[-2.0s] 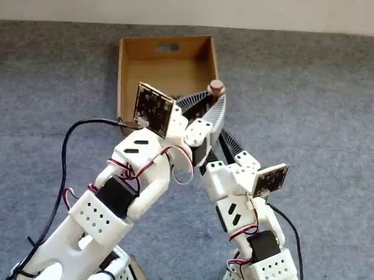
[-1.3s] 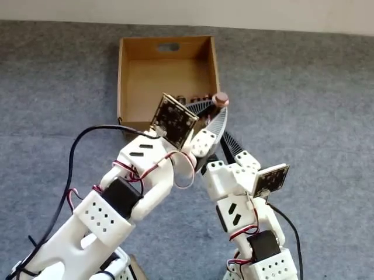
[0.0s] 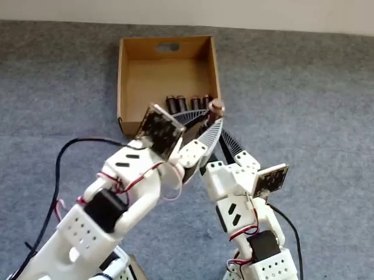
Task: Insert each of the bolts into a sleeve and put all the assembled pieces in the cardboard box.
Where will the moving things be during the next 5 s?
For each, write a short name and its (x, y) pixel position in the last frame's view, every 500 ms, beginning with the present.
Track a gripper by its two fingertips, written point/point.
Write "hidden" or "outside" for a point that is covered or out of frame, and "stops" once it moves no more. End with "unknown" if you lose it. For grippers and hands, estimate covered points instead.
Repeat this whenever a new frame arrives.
copper-colored bolt: (214, 113) (210, 127) (213, 128) (220, 114) (208, 68) (191, 79) (178, 90) (159, 101) (155, 108) (165, 108) (168, 108)
black sleeve: hidden (209, 132) (211, 133) (219, 120) (209, 74) (195, 78) hidden hidden hidden hidden (168, 108)
left gripper: (209, 111)/(222, 119) (186, 112)/(199, 118) (124, 139)/(129, 137) (122, 145)/(126, 143) (122, 145)/(126, 144) (123, 147)/(126, 146) (102, 149)/(107, 147) (61, 151)/(66, 150) stops
right gripper: (200, 132)/(216, 128) (200, 132)/(217, 128) (202, 131)/(219, 128) (210, 118)/(228, 114) (199, 73)/(216, 70) (185, 81)/(198, 80) (172, 90)/(185, 88) (153, 101)/(166, 100) (149, 108)/(162, 106) (159, 108)/(172, 107) (161, 108)/(176, 106)

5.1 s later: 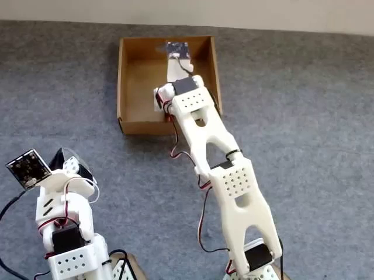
left gripper: (61, 148)/(65, 148) (61, 148)/(65, 148) (64, 147)/(68, 147) (67, 146)/(71, 146) (67, 146)/(71, 146) (69, 143)/(74, 143) (78, 154)/(83, 154) (90, 185)/(95, 185) (97, 190)/(102, 190) (104, 194)/(109, 195) (102, 195)/(107, 195)
right gripper: (161, 108)/(176, 106) (195, 80)/(209, 81) (234, 71)/(248, 73) (243, 108)/(255, 109) (235, 152)/(243, 152) (231, 167)/(236, 167) (234, 179)/(239, 179) (241, 197)/(247, 197) (244, 196)/(250, 196) (247, 196)/(252, 196) (248, 195)/(253, 196)

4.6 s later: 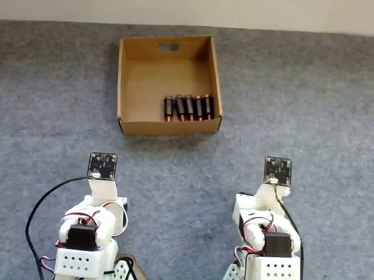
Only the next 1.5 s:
left gripper: (105, 195)/(110, 196) (101, 195)/(106, 195) (97, 194)/(102, 194) (93, 194)/(98, 194)

